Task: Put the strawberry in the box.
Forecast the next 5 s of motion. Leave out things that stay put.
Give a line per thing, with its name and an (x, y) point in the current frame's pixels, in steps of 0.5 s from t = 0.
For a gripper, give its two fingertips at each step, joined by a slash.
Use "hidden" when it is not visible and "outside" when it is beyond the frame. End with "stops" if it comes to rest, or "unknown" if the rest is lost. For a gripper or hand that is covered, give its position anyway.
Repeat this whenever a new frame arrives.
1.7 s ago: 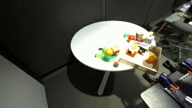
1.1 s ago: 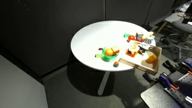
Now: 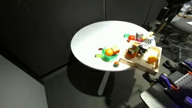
gripper: (167, 24)/(158, 28) (156, 28)/(147, 34) (149, 35)/(140, 41) (142, 38)/(134, 45) (142, 39)/(134, 46) (141, 41)/(134, 47) (137, 46)/(130, 53) (132, 52)/(125, 59) (128, 55)/(121, 62) (126, 58)/(119, 64) (122, 60)/(116, 66)

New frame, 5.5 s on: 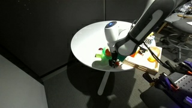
small red strawberry: (116, 64) (116, 64) (116, 63) (119, 59) (126, 56) (128, 56) (131, 56) (132, 56) (131, 58) stops
gripper: (121, 60)/(114, 67) (119, 62)/(115, 67) (119, 61)/(115, 65) (121, 58)/(117, 62) (129, 55)/(125, 59) (136, 54)/(132, 58) (138, 56)/(133, 60) (134, 56)/(130, 59) (134, 54)/(128, 60) (134, 51)/(127, 57) (134, 48)/(127, 54)

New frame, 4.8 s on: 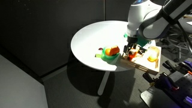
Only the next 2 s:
gripper: (134, 49)/(127, 55) (136, 46)/(128, 52) (139, 38)/(129, 43) (145, 32)/(135, 37) (148, 27)/(138, 33)

